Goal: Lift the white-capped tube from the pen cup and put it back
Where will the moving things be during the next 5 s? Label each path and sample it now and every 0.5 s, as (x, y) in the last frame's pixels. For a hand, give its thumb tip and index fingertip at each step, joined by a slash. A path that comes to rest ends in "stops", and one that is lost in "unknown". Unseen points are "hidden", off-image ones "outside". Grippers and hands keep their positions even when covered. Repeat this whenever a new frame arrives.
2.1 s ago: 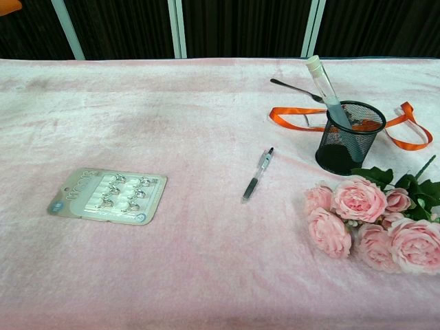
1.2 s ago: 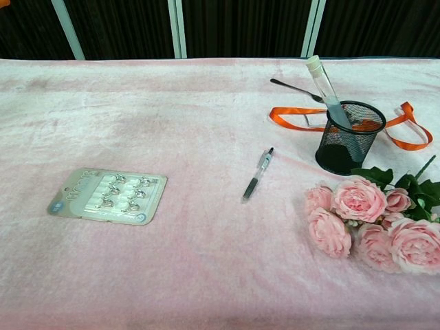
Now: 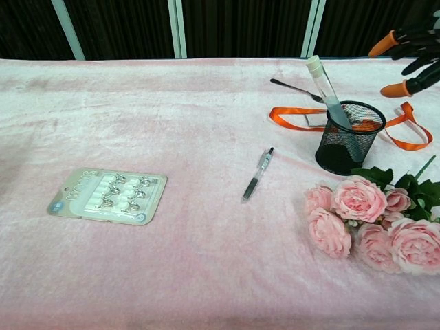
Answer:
white-capped test tube: (335, 109) (335, 109) (335, 109) (335, 109) (334, 109) (332, 110) (330, 109) (330, 93) (340, 54) hidden hidden
right robot hand: (382, 91)/(371, 54) (351, 105)/(345, 86) (339, 113)/(338, 97) (337, 118)/(339, 102) (336, 119)/(340, 105) (334, 122)/(339, 108) (332, 120)/(338, 107) (332, 105)/(336, 90) (338, 58)/(344, 45) outside outside

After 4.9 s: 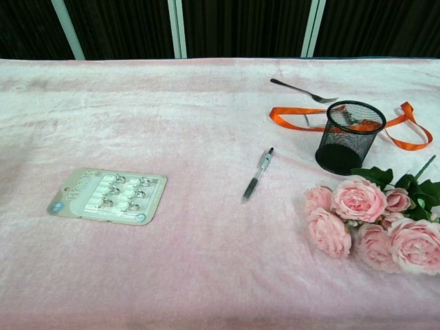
white-capped test tube: hidden (358, 27) (368, 24) hidden hidden (367, 19) (365, 10) hidden hidden (281, 32) (279, 49)
right robot hand: outside outside (364, 21)/(362, 0) outside outside outside outside outside outside outside (283, 67)/(280, 38)

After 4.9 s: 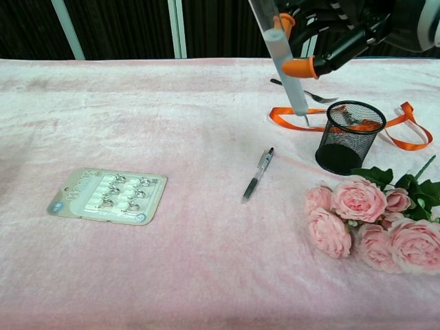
white-capped test tube: (279, 49) hidden hidden (291, 40) (330, 37) (343, 53) (341, 77) (333, 97) (336, 103) (335, 107) (334, 108)
right robot hand: (283, 67)/(280, 38) outside outside (296, 56)/(294, 27) (328, 36)/(333, 12) (344, 63)/(345, 44) (344, 97)/(345, 80) (335, 113)/(336, 97) (341, 117)/(339, 102) (346, 118)/(341, 107) (348, 119)/(340, 109)

